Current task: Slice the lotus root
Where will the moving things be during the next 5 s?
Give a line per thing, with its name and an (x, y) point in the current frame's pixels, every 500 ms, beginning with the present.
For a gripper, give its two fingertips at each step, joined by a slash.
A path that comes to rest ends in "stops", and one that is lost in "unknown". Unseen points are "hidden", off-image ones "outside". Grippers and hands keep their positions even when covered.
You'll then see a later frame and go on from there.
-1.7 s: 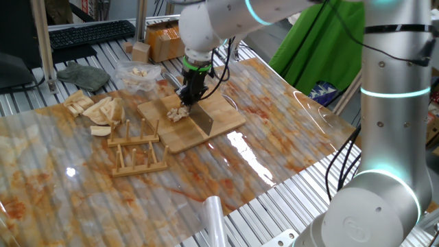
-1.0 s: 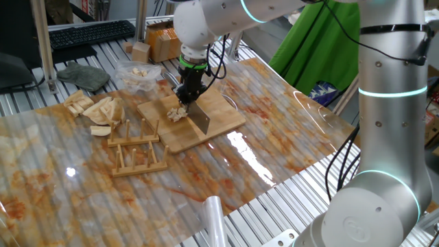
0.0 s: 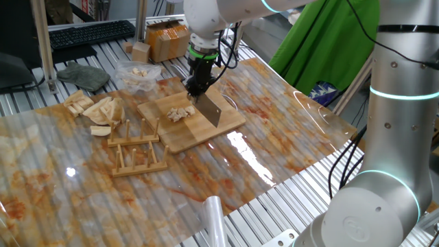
steel cleaver: (202, 102) (198, 104) (193, 107) (193, 107) (194, 105) (200, 102) (199, 102) (195, 105) (192, 107) (193, 106) (194, 104)
gripper: (195, 102)/(195, 102) (193, 103)/(193, 103) (186, 108)/(186, 108) (185, 108)/(186, 108) (188, 106)/(188, 106) (195, 103)/(195, 103) (195, 102)/(196, 102) (191, 105)/(191, 105) (189, 108)/(189, 108) (189, 107)/(189, 106) (189, 104)/(189, 104)

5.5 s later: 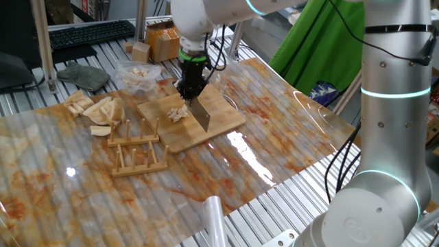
steel cleaver: (193, 106) (192, 105) (188, 102) (178, 108) (165, 120) (161, 125) (157, 129) (153, 134) (153, 137) (153, 139) (154, 141)
gripper: (188, 105)/(189, 105) (187, 104)/(188, 104) (181, 103)/(182, 103) (173, 108)/(173, 108) (162, 116)/(163, 116) (158, 122)/(158, 122) (153, 126)/(153, 126) (148, 132)/(148, 132) (146, 136)/(147, 136) (147, 139)/(147, 139) (149, 142)/(149, 142)

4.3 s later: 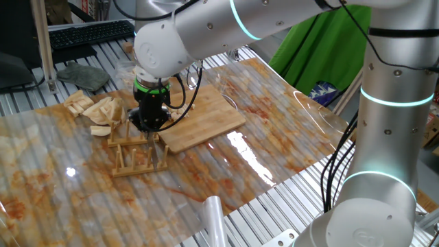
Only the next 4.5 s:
gripper: (147, 138)/(147, 138) (147, 141)/(147, 141) (149, 143)/(149, 143) (149, 145)/(150, 145) (146, 145)/(152, 144) (149, 142)/(156, 142) (154, 135)/(167, 135) (170, 125)/(176, 125) (183, 118)/(187, 117) (193, 114)/(193, 114)

